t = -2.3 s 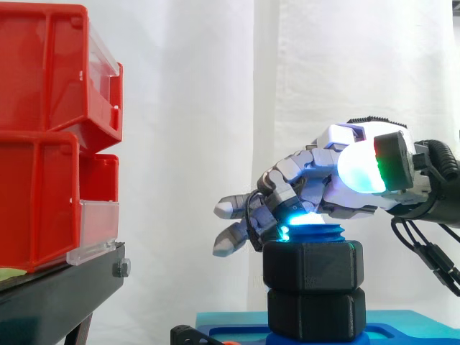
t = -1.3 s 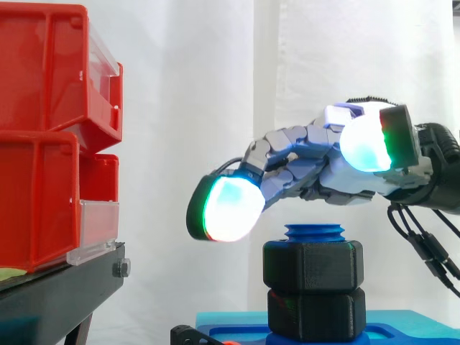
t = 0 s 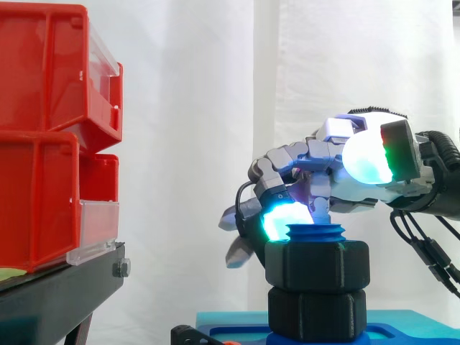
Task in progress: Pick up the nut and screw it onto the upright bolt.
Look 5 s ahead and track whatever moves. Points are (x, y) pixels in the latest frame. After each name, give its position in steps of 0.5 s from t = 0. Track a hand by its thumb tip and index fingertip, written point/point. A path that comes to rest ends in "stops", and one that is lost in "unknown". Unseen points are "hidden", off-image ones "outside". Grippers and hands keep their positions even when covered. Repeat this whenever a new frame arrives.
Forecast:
five-fingered robot hand: (367, 157)/(296, 261) (374, 158)/(269, 259) (381, 160)/(242, 258) (384, 162)/(235, 261) (383, 164)/(242, 266) (381, 165)/(261, 269) (378, 165)/(289, 271) (373, 166)/(300, 266) (368, 128)/(266, 216) (371, 132)/(230, 211) (378, 163)/(228, 244)

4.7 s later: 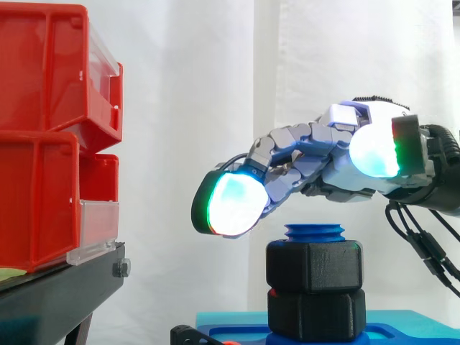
five-fingered robot hand: (374, 150)/(224, 229) (380, 172)/(230, 254) (379, 175)/(241, 262) (376, 174)/(271, 263) (374, 173)/(302, 264) (375, 175)/(284, 266) (378, 177)/(255, 269) (383, 186)/(243, 278) (387, 198)/(258, 293) (384, 193)/(272, 287) (382, 188)/(273, 278)

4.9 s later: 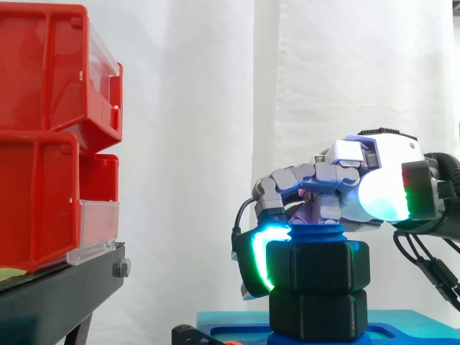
five-fingered robot hand: (383, 194)/(280, 287) (380, 164)/(244, 240) (391, 148)/(258, 219) (408, 127)/(291, 198) (451, 54)/(356, 136) (459, 29)/(375, 116) (459, 16)/(382, 107) (459, 11)/(385, 105) stops

